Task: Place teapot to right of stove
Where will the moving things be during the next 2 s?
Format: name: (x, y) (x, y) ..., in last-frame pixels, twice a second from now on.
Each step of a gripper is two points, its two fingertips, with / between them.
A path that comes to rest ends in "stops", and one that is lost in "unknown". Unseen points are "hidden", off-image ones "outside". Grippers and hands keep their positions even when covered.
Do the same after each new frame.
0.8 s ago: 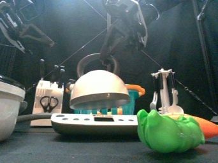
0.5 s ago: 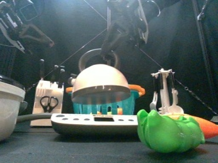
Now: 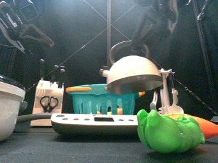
white toy teapot: (133, 71) (176, 77) (186, 88) (196, 99) (202, 105)
right gripper: (134, 47)/(137, 51) (170, 52)/(171, 56) (181, 64)/(182, 68) (192, 76)/(193, 80) (199, 83)/(200, 87)

